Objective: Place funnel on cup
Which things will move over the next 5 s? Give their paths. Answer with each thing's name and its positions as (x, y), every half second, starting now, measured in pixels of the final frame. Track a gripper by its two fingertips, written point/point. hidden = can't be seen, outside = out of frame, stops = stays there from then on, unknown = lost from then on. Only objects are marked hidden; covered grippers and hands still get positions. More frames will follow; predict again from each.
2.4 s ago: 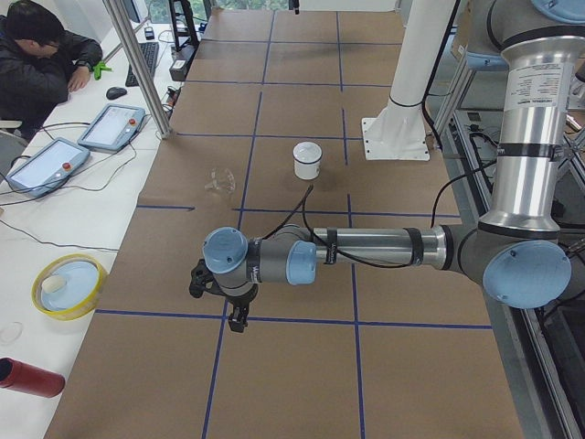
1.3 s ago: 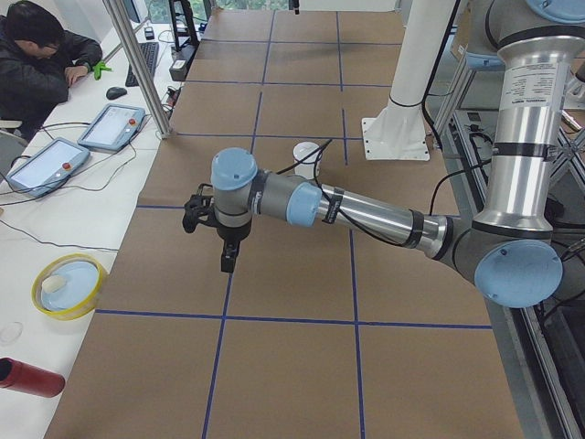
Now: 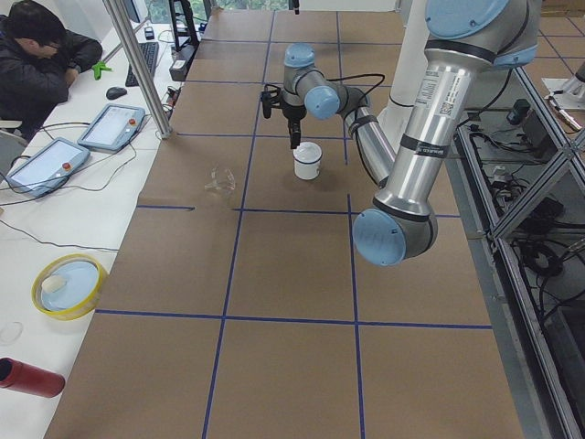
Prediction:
robot's left gripper: (292, 150)/(290, 130) (306, 143)/(304, 126) (308, 147)/(306, 131) (313, 152)/(311, 137) (314, 152)/(312, 141) (312, 152)/(311, 142) (312, 152)/(310, 142) (311, 153)/(309, 143) (308, 153)/(307, 143) (308, 151)/(307, 145) (298, 144)/(297, 138)

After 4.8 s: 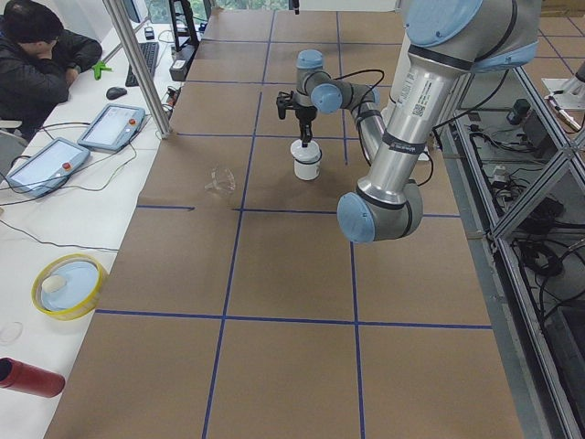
white round lid: (304, 148) (296, 158) (288, 169) (282, 179) (287, 188) (289, 193) stops
robot's left gripper: (305, 148)/(304, 142) (285, 142)/(284, 135) (278, 161)/(278, 155) (284, 178)/(283, 171) (290, 190)/(289, 183) (290, 194)/(288, 182) (281, 188)/(277, 169) (260, 169)/(249, 151) (237, 169)/(220, 154) (229, 176)/(212, 161) (225, 178)/(211, 166)

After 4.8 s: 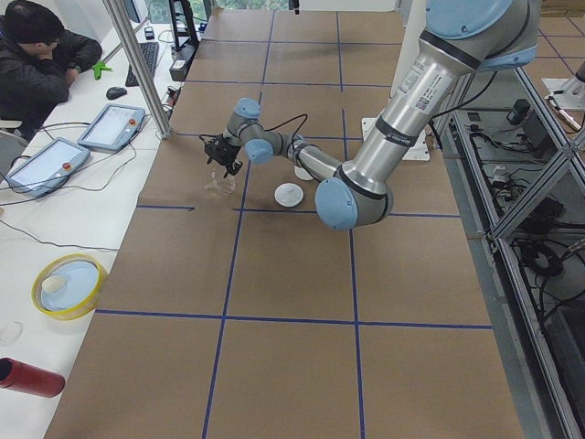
clear glass funnel: (221, 181) (224, 169) (227, 157) (242, 147) (273, 138) (304, 130) (308, 134) (309, 139) (307, 149) stops
robot's left gripper: (227, 178)/(211, 164) (220, 175)/(214, 170) (215, 155)/(214, 153) (233, 130)/(231, 128) (264, 118)/(263, 117) (300, 121)/(300, 120) (314, 131)/(314, 129) (311, 135)/(310, 134) (311, 137)/(308, 132) (312, 133)/(308, 120) (284, 125)/(283, 110)

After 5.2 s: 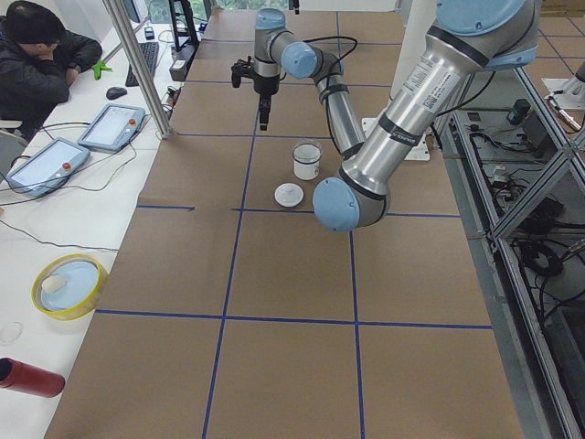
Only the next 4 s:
robot's left gripper: (264, 131)/(265, 115) (235, 175)/(243, 154) (219, 250)/(232, 223) (220, 297)/(231, 267) (231, 318)/(240, 285) (236, 326)/(245, 292) stops

